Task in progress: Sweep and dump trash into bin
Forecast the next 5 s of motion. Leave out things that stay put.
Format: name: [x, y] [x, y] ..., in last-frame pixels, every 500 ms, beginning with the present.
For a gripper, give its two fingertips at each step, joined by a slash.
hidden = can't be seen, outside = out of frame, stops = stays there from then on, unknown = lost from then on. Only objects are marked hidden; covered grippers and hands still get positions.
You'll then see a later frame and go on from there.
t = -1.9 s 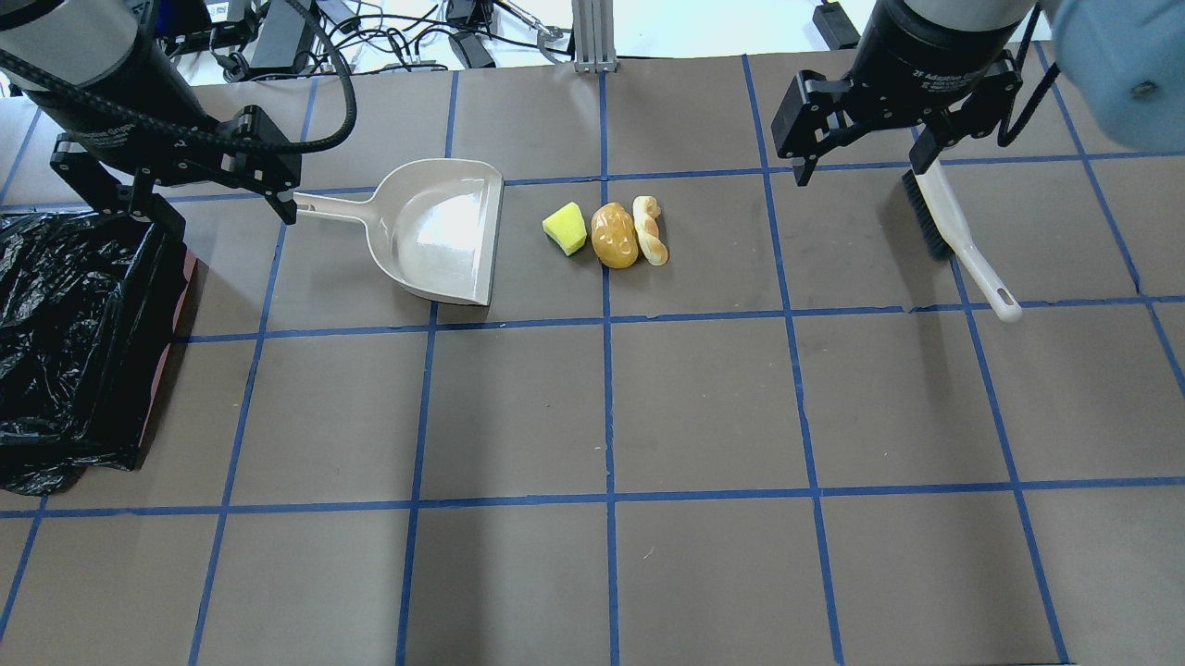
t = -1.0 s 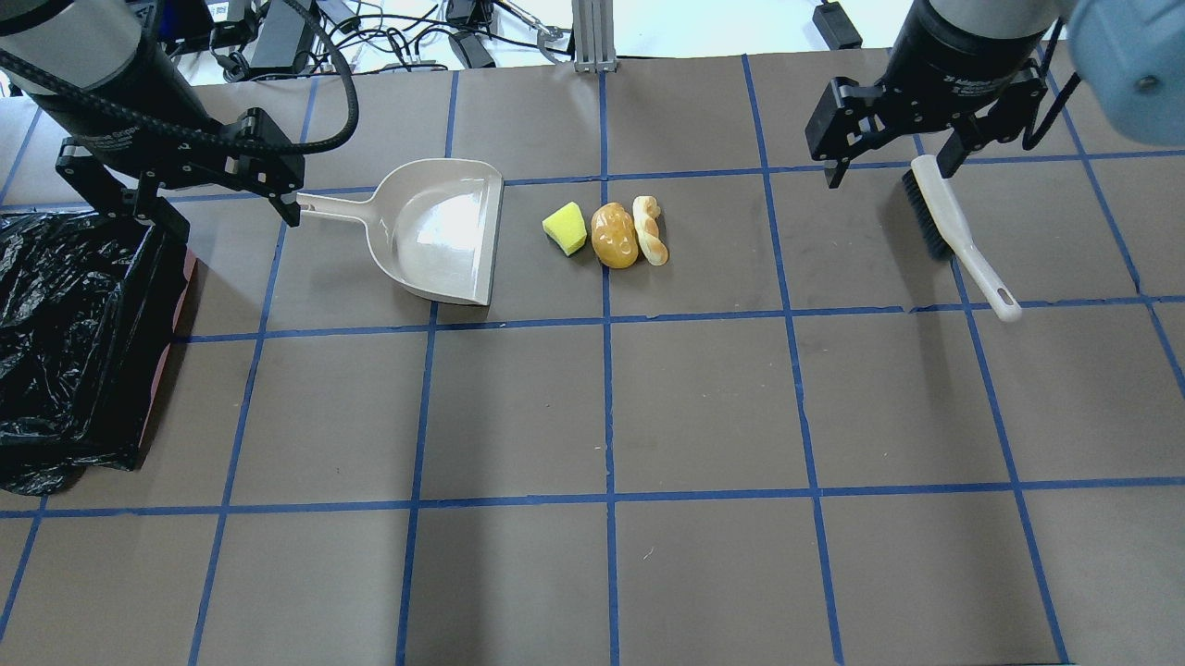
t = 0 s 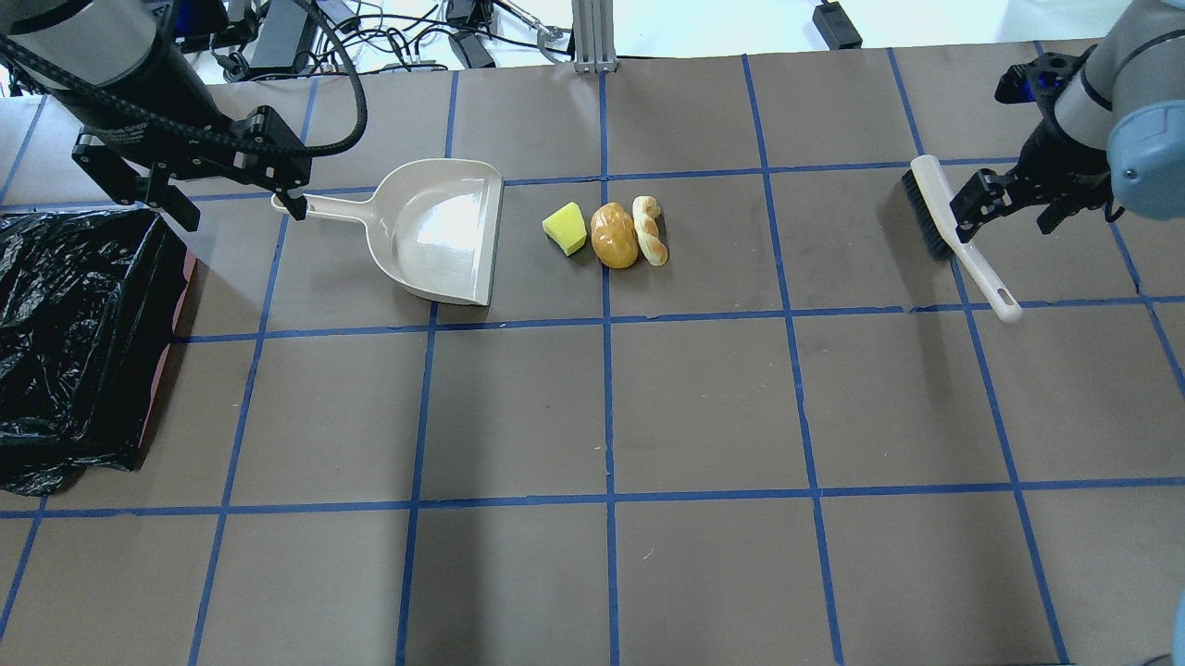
white hand brush with black bristles: [957, 233] [957, 233] [957, 233] [957, 233] [956, 233] [951, 233] [949, 226] [923, 221] [867, 219] [805, 228] [770, 236]
robot's left gripper: [205, 226]/[302, 215] [250, 215]/[334, 214] [308, 198]/[370, 217] [312, 170]/[344, 215] [317, 198]/[314, 247] [334, 186]/[323, 237] [343, 193]/[334, 245] [329, 191]/[326, 241] [328, 198]/[327, 235] [328, 205]/[327, 224] [316, 203]/[314, 223]
robot's right gripper: [961, 236]/[1037, 229] [978, 249]/[1039, 237] [959, 263]/[1015, 251] [955, 280]/[1004, 267] [958, 289]/[1004, 276] [977, 292]/[995, 289] [976, 285]/[994, 283] [938, 280]/[958, 279] [874, 273]/[894, 274] [806, 285]/[826, 286] [756, 299]/[777, 301]

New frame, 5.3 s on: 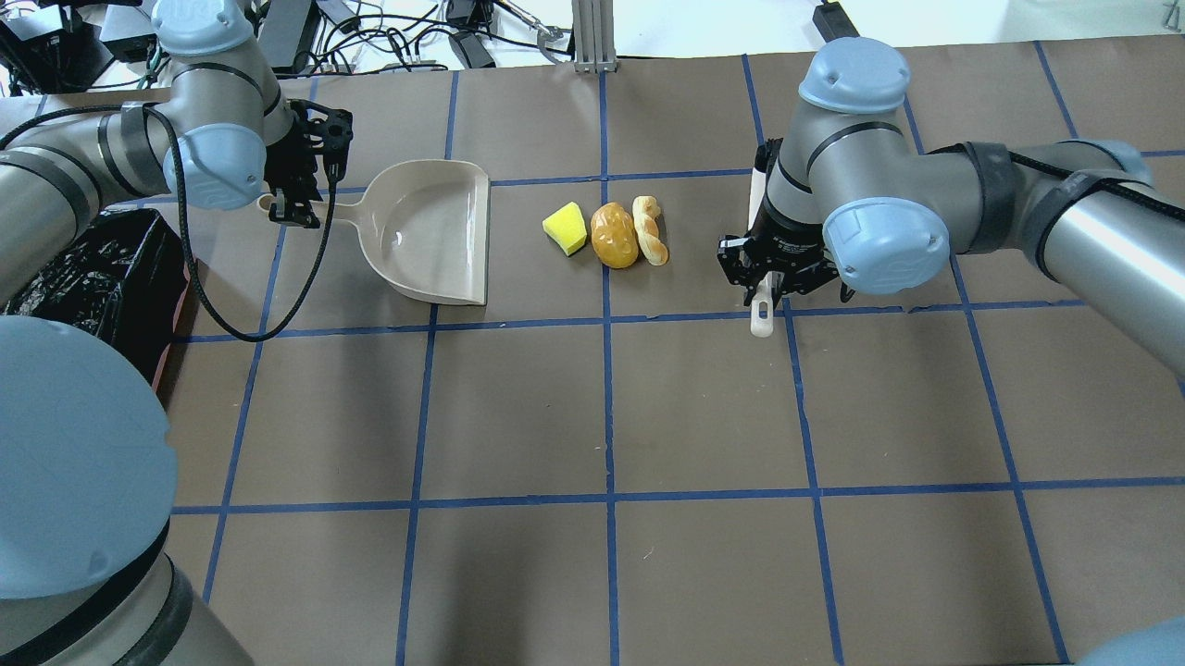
white hand brush with black bristles: [763, 237] [732, 245] [701, 254] [670, 263] [634, 270] [579, 270] [528, 270] [477, 271] [463, 268] [489, 242] [656, 163]
yellow sponge piece: [565, 228] [565, 228] [565, 228] [562, 227] [546, 224] [496, 213] [459, 214] [424, 214] stops
golden-brown oval potato: [615, 235] [615, 235] [615, 235] [610, 235] [587, 235] [535, 235] [486, 239] [440, 243] stops
pale twisted bread: [650, 229] [649, 229] [649, 229] [643, 229] [618, 229] [565, 229] hidden hidden hidden hidden [485, 235]
robot's right gripper: [748, 301]/[768, 304] [718, 308]/[738, 313] [701, 317]/[721, 320] [662, 322]/[681, 324] [628, 333]/[648, 335] [572, 332]/[591, 334] [517, 330]/[537, 332] [468, 330]/[488, 333] [438, 337]/[458, 342] [469, 308]/[490, 312] [637, 242]/[660, 244]

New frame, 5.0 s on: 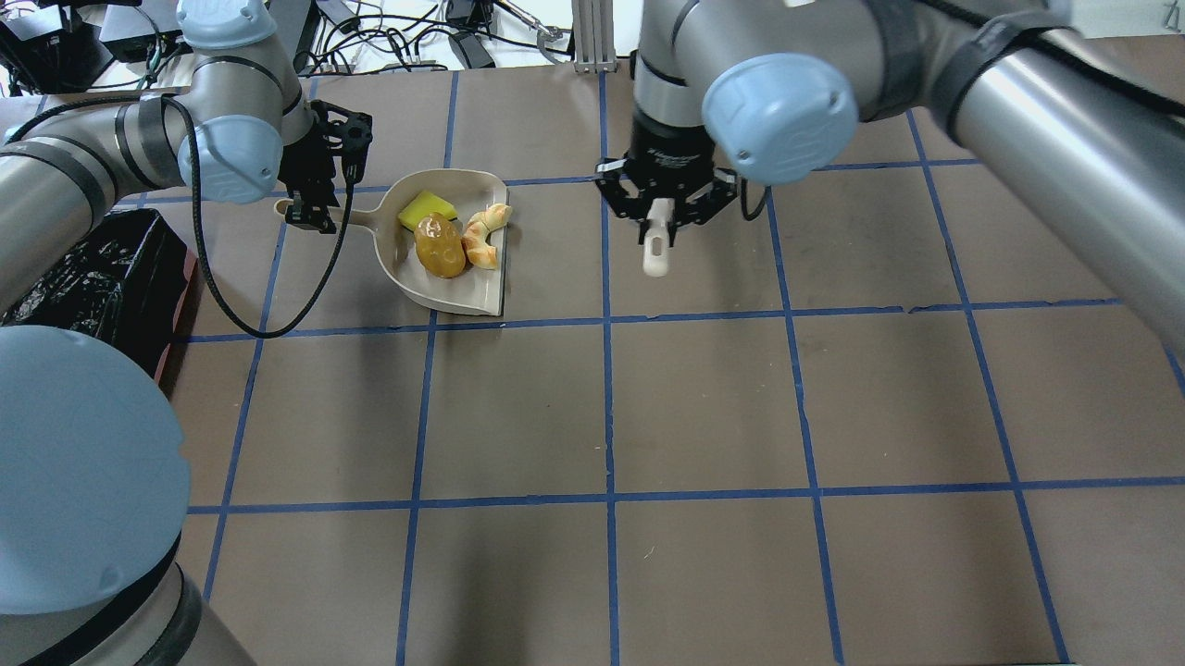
beige dustpan: [426, 239] [431, 230] [423, 205] [307, 199] [168, 212] [45, 265] [0, 304] stops
white hand brush with black bristles: [654, 163] [825, 148] [957, 151] [953, 172] [954, 191] [956, 209] [955, 226] [961, 232] stops
yellow sponge piece: [426, 211] [431, 203] [421, 179] [312, 177] [179, 186] [51, 232] hidden [0, 276] [4, 276] [6, 278] [10, 285]
golden-brown oval potato: [439, 246] [444, 238] [437, 215] [316, 213] [167, 230] hidden hidden [30, 303] [40, 335] [51, 378] [50, 390]
pale twisted bread: [485, 235] [489, 226] [482, 197] [367, 186] [226, 197] [84, 255] [10, 294] [60, 293] hidden hidden hidden
robot's left gripper: [334, 215]/[331, 234] [340, 212]/[337, 231] [330, 191]/[328, 211] [231, 191]/[230, 211] [57, 218]/[52, 240] outside outside outside outside outside outside
robot's right gripper: [635, 243]/[658, 245] [832, 218]/[857, 217] [968, 214]/[992, 213] [967, 242]/[988, 241] [965, 244]/[985, 242] [971, 265]/[990, 264] [963, 283]/[983, 283] [967, 288]/[987, 288] [975, 289]/[995, 289] [964, 282]/[1010, 283] [957, 274]/[1027, 274]

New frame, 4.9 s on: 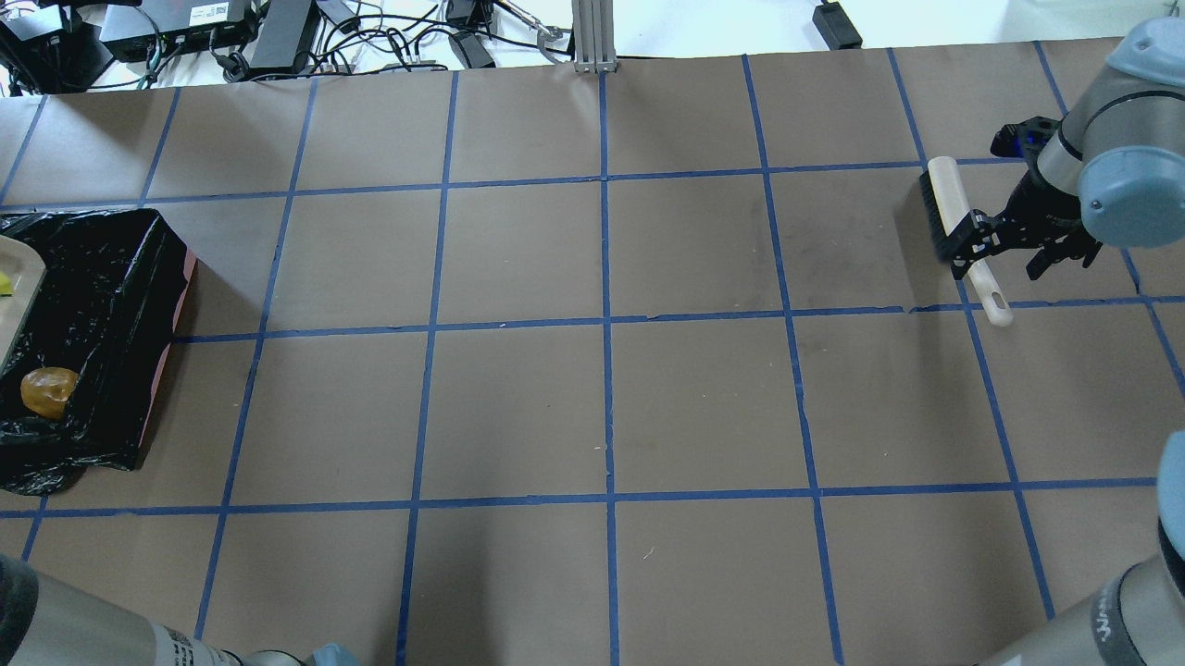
beige dustpan: [0, 311] [0, 314] [0, 315] [60, 288] [179, 235] [297, 183] [352, 181] [382, 199] [412, 216] [422, 229] [422, 240]
yellow sponge piece: [0, 283] [33, 291] [68, 330] [80, 355] [80, 355] [80, 355] hidden hidden hidden hidden hidden
robot's left gripper: outside outside outside outside outside [167, 144]/[161, 166] [302, 171]/[299, 190] [320, 178]/[315, 196] [333, 191]/[327, 209] [335, 202]/[329, 220] [334, 211]/[328, 229]
robot's right gripper: [957, 275]/[1026, 275] [957, 268]/[1028, 268] [955, 207]/[1032, 206] [905, 184]/[992, 177] [833, 187]/[931, 181] [814, 185]/[913, 180] stops

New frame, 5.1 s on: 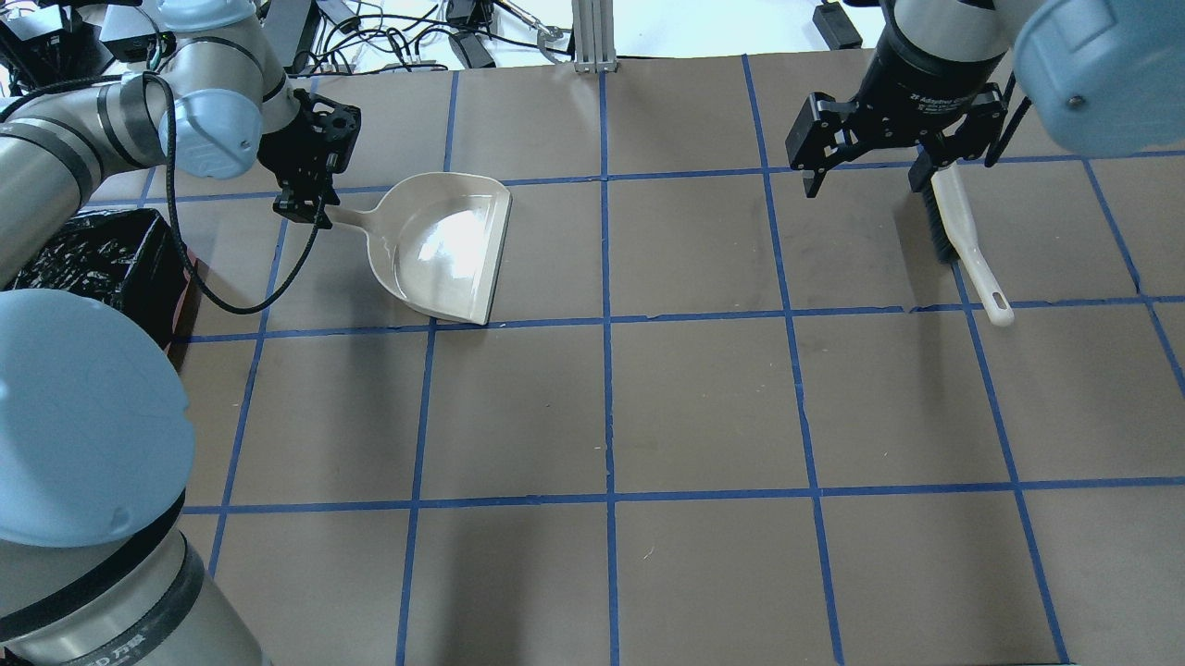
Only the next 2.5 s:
robot's left gripper: [334, 210]/[327, 229] [328, 186]/[319, 232] [287, 136]/[300, 184] [206, 127]/[269, 149] [261, 199]/[346, 194] [291, 206]/[386, 197]

